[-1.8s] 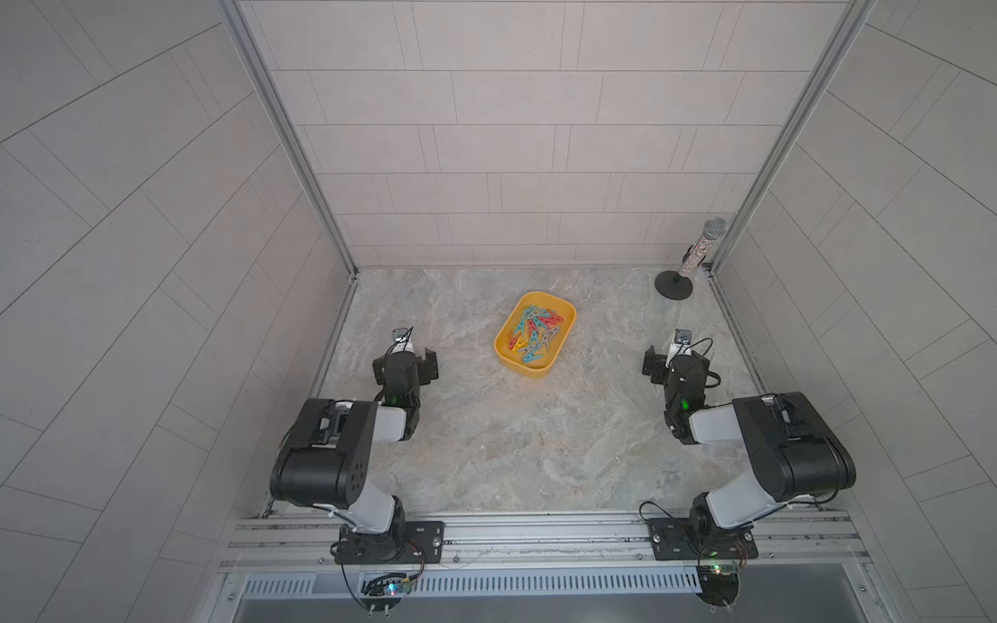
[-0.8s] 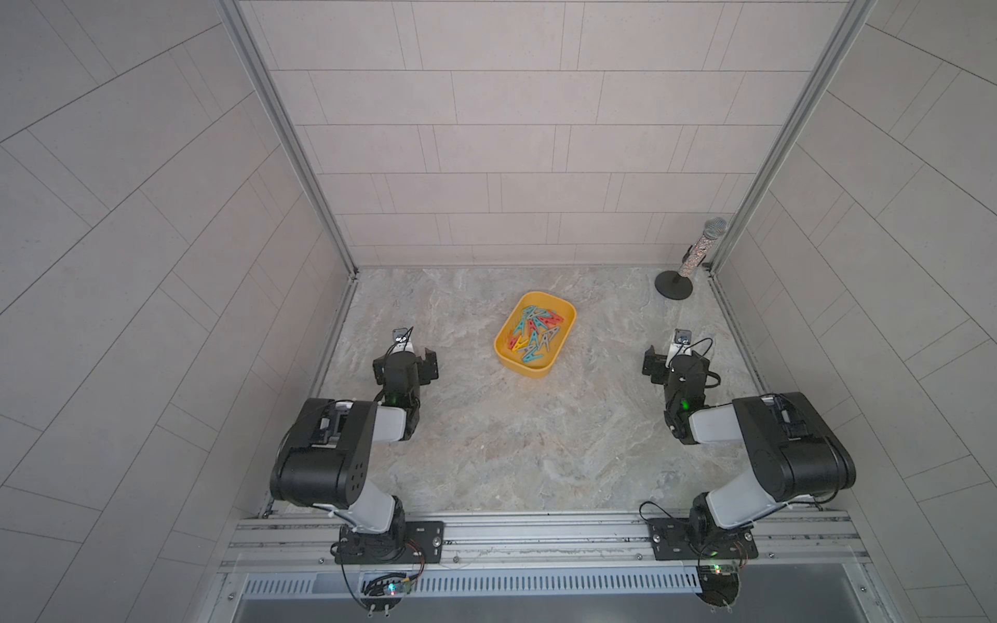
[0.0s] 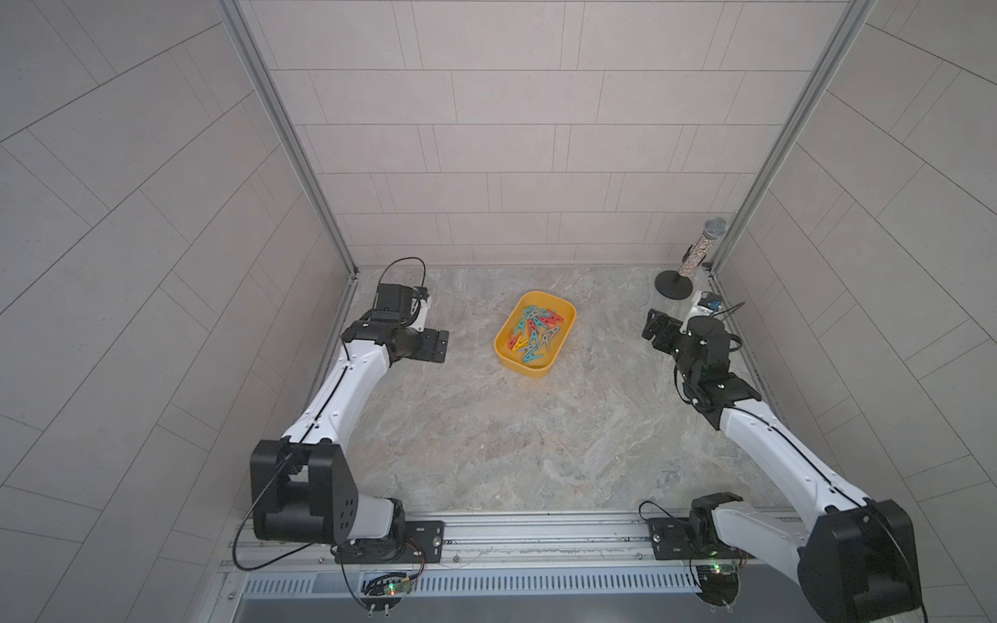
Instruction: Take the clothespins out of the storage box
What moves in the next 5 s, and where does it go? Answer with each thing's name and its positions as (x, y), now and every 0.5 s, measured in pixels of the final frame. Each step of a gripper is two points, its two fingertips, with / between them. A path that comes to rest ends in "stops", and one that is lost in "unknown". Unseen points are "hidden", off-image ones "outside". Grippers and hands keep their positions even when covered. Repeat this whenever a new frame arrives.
yellow storage box: (534, 333) (534, 333) (534, 333) (534, 333) (534, 336) (532, 351) (511, 400) (500, 428) (495, 439) stops
red clothespin: (553, 322) (553, 322) (553, 322) (553, 322) (553, 326) (556, 342) (544, 389) (533, 418) (529, 431) hidden hidden
red clothespin: (547, 326) (547, 326) (547, 326) (547, 326) (547, 329) (548, 345) (534, 394) (520, 421) hidden hidden hidden
teal clothespin: (541, 329) (541, 329) (541, 329) (541, 329) (540, 331) (538, 343) (522, 388) (509, 415) (503, 425) hidden hidden
teal clothespin: (533, 338) (533, 338) (533, 338) (533, 338) (533, 341) (531, 353) (513, 400) (499, 427) (494, 438) stops
red clothespin: (531, 327) (531, 327) (531, 327) (531, 327) (531, 330) (530, 342) (513, 388) (499, 416) (494, 427) stops
left gripper: (447, 332)/(444, 361) (455, 352)/(449, 380) (455, 352)/(450, 380) (455, 352)/(450, 380) (456, 353)/(450, 381) (455, 352)/(450, 380) (456, 354)/(450, 382) (454, 355)/(448, 383) (442, 351)/(438, 379) stops
right gripper: (651, 310)/(642, 335) (575, 285)/(575, 310) (567, 288)/(570, 309) (561, 292)/(566, 309) (562, 298)/(567, 315) (562, 316)/(568, 334) (553, 374)/(556, 392) (549, 388)/(559, 410) (522, 408)/(539, 429) (507, 424)/(525, 440) (507, 426)/(524, 441)

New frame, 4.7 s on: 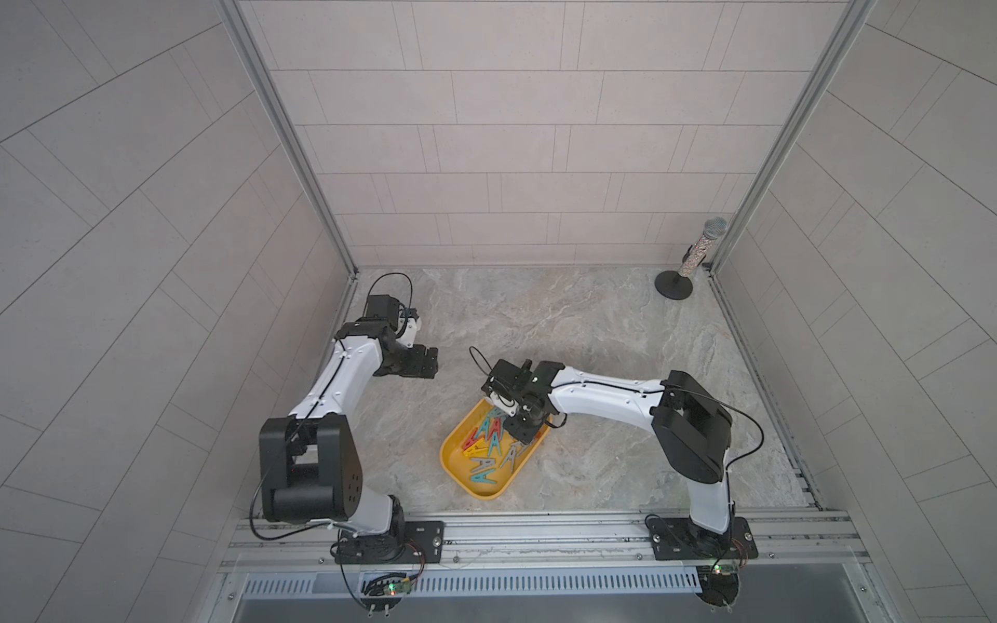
right gripper: (508, 428)/(525, 442) (507, 424)/(524, 440) (505, 420)/(522, 437) (526, 373)/(540, 389) (547, 320)/(558, 331) (540, 318)/(553, 328) (537, 314)/(551, 327) (531, 335)/(542, 354) (504, 424)/(521, 442) stops

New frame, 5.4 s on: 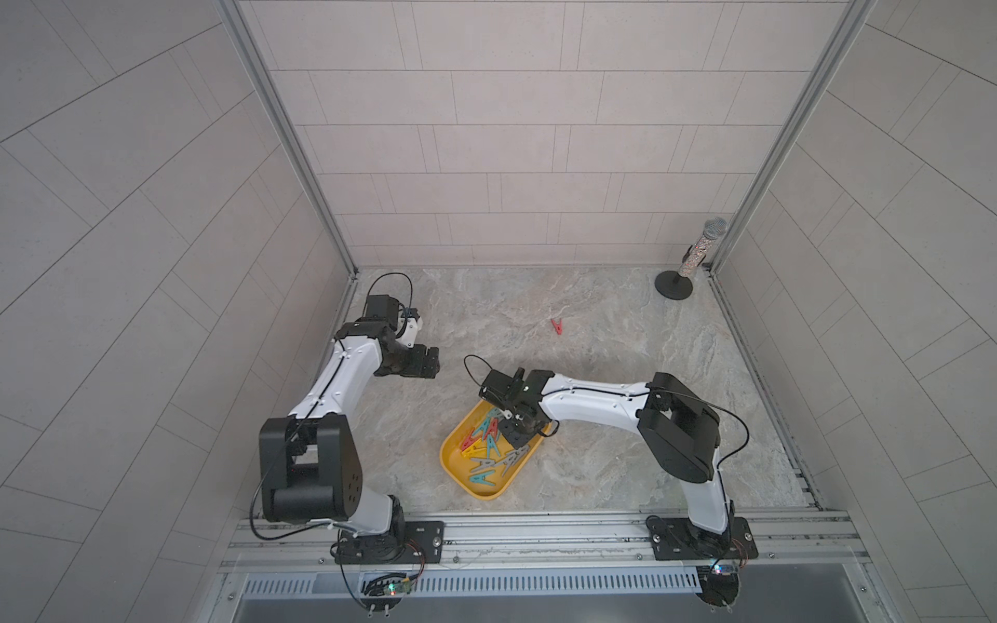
red clothespin: hidden hidden hidden (545, 360) hidden hidden hidden hidden (576, 327) stops
right gripper: (502, 431)/(516, 447) (502, 431)/(516, 445) (527, 388)/(536, 404) (549, 349)/(556, 366) (561, 329)/(568, 343) (565, 321)/(574, 333) (566, 319)/(577, 333) (546, 350)/(559, 367) (510, 404)/(527, 422) (495, 427)/(512, 445) (489, 435)/(506, 453)

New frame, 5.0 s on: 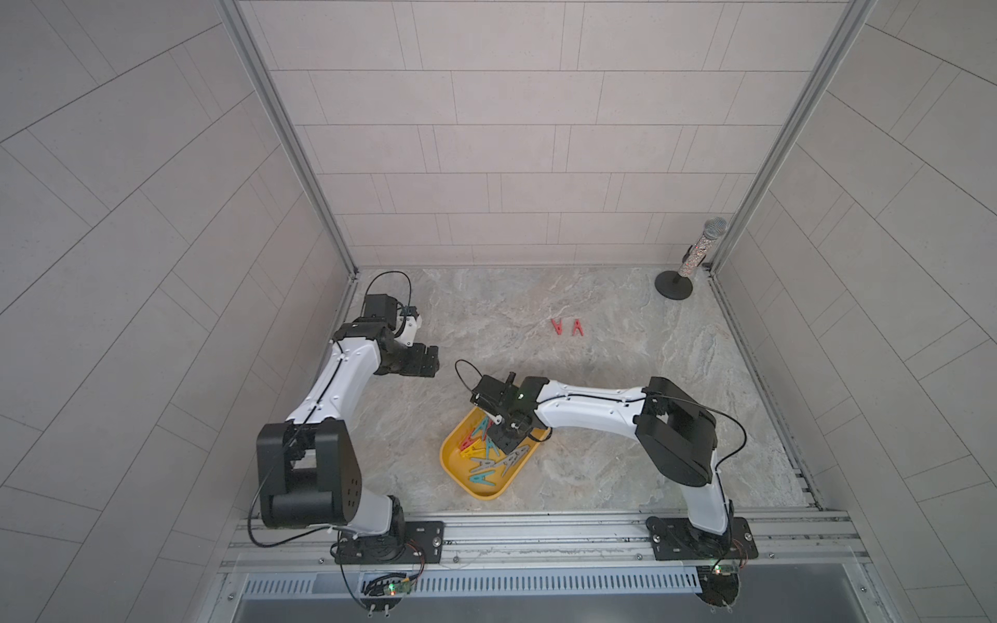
right gripper: (489, 435)/(506, 453) (491, 430)/(507, 448) (494, 419)/(508, 438) (489, 414)/(501, 433) (491, 419)/(502, 435) (494, 418)/(505, 435) (521, 396)/(531, 413) (584, 339)/(589, 356) (583, 321)/(591, 334) (579, 316)/(590, 329) (576, 314)/(588, 329)

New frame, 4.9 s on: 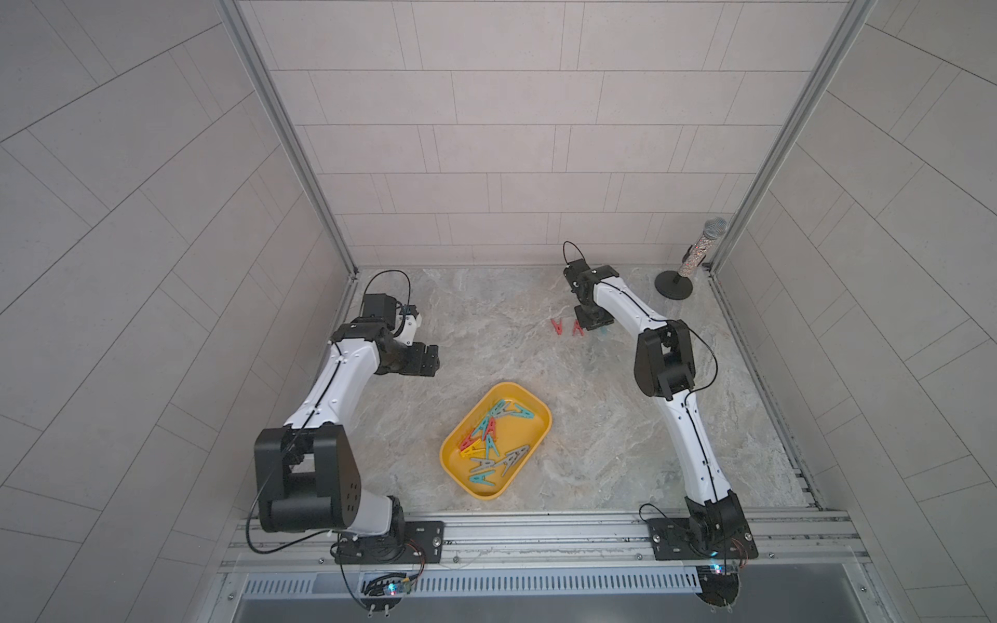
teal clothespin: (489, 444) (489, 444) (489, 444) (489, 444) hidden hidden hidden (494, 417) hidden hidden hidden
right gripper: (576, 315)/(589, 329) (573, 313)/(584, 329) (556, 324)/(565, 343) (500, 425)/(517, 444) (490, 438)/(507, 456) (486, 446)/(502, 463) (491, 441)/(507, 457) (497, 430)/(514, 449) (561, 375)/(569, 394) (607, 339)/(610, 357) (615, 323)/(618, 338)

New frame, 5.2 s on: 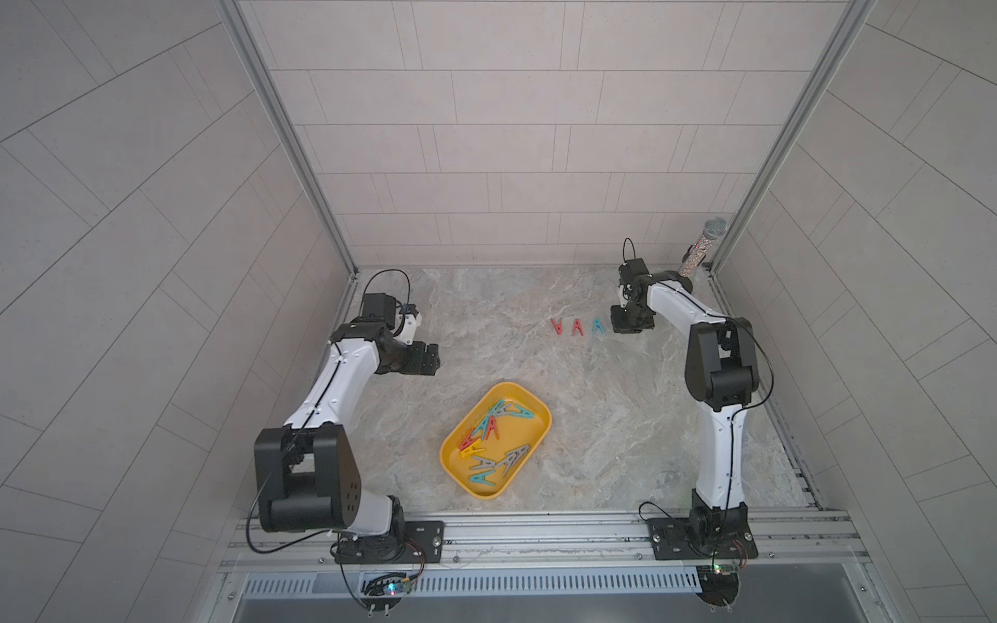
red clothespin: (492, 428) (492, 428) (492, 428) (492, 428) (492, 428) hidden hidden hidden (509, 400) hidden hidden
right gripper: (612, 318)/(615, 332) (608, 318)/(616, 333) (600, 320)/(608, 337) (553, 354)/(564, 374) (506, 423)/(524, 443) (484, 435)/(502, 452) (481, 435)/(497, 450) (495, 433)/(509, 449) (541, 392)/(552, 411) (606, 350)/(608, 368) (634, 336)/(632, 354)

